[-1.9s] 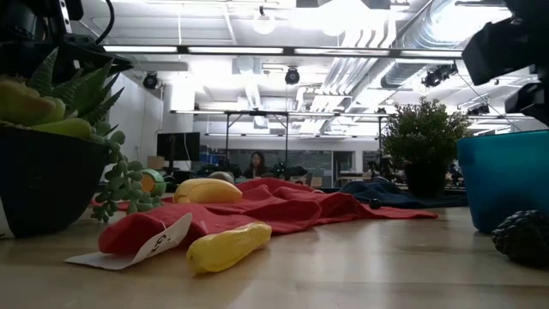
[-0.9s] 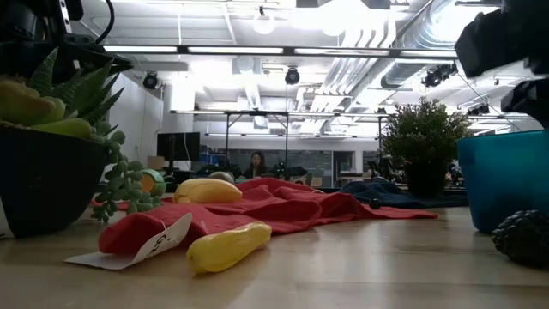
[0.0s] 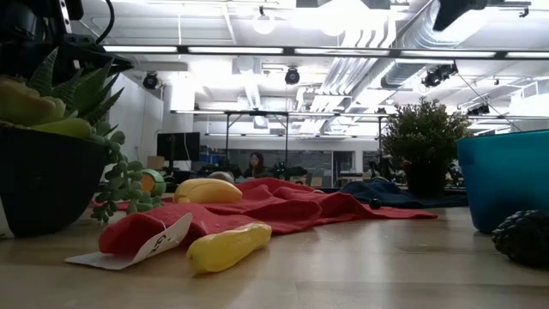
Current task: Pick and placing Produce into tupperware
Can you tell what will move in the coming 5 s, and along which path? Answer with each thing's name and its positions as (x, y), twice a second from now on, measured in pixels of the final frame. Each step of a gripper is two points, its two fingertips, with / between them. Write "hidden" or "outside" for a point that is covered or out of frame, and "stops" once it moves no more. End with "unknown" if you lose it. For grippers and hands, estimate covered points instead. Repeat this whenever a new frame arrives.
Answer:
robot's left gripper: (134, 54)/(134, 54) (136, 56)/(136, 56) (139, 58)/(139, 58) (143, 30)/(143, 30) outside outside outside (130, 8)/outside (134, 18)/(149, 5) (142, 41)/(163, 34) (151, 72)/(174, 70)
robot's right gripper: (442, 2)/(437, 28) outside outside outside outside outside outside outside outside/(466, 14) outside outside

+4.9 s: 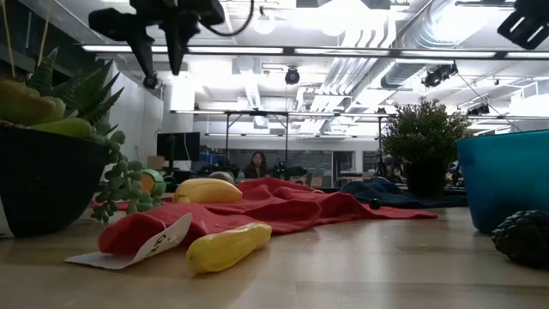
green and orange toy fruit: (151, 184) (151, 184) (151, 184) (151, 184) (151, 184) (151, 184) (150, 183) (151, 184) (157, 182) (164, 176) (172, 159)
robot's left gripper: (152, 68)/(174, 65) (150, 83)/(174, 83) (141, 118)/(166, 120) (146, 138)/(175, 139) (129, 157)/(173, 158) (127, 173)/(173, 173) (127, 176)/(171, 176) (140, 179)/(170, 177) (137, 182)/(167, 180) (150, 173)/(178, 170) (158, 157)/(184, 152)

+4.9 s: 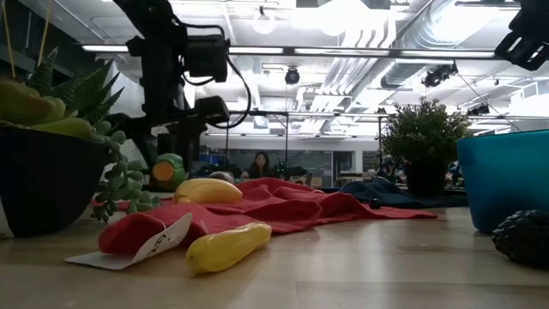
green and orange toy fruit: (170, 171) (180, 114) (202, 63) (232, 16) hidden hidden hidden hidden hidden hidden hidden
robot's left gripper: (160, 163)/(187, 159) (169, 115)/(192, 105) (206, 46)/(218, 25) (234, 20)/outside (246, 4)/outside outside outside outside outside outside outside
robot's right gripper: outside outside (457, 2)/(450, 38) (431, 35)/(434, 67) (391, 7)/(391, 44) outside/(351, 30) outside/(308, 13) outside outside/(302, 1) outside outside

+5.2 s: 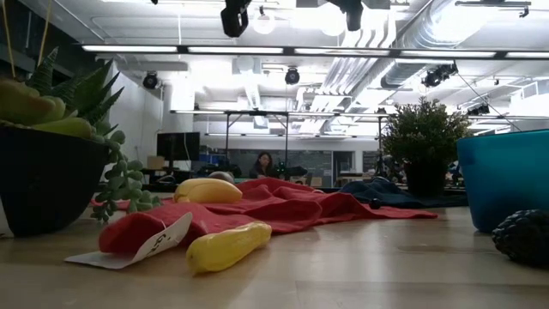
robot's left gripper: outside outside outside outside outside outside outside outside outside outside (275, 14)/outside

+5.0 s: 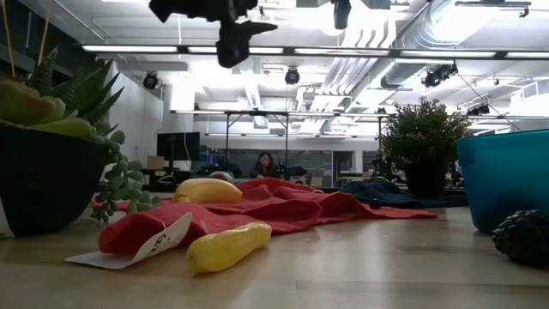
robot's left gripper: (275, 14)/outside (256, 9)/outside (253, 15)/outside (253, 15)/outside (244, 2)/outside outside outside stops
robot's right gripper: outside outside outside outside outside/(449, 17) (526, 14)/(532, 47) outside outside outside outside outside

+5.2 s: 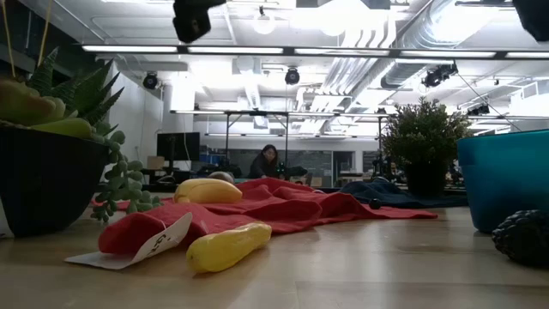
robot's left gripper: outside outside outside outside (179, 6)/outside (190, 40)/(203, 21) (204, 59)/(221, 45) (204, 94)/(224, 85) (222, 111)/(242, 103) (217, 115)/(237, 108) (215, 141)/(237, 137)
robot's right gripper: outside (500, 4)/(519, 40) outside outside outside outside outside outside outside outside outside

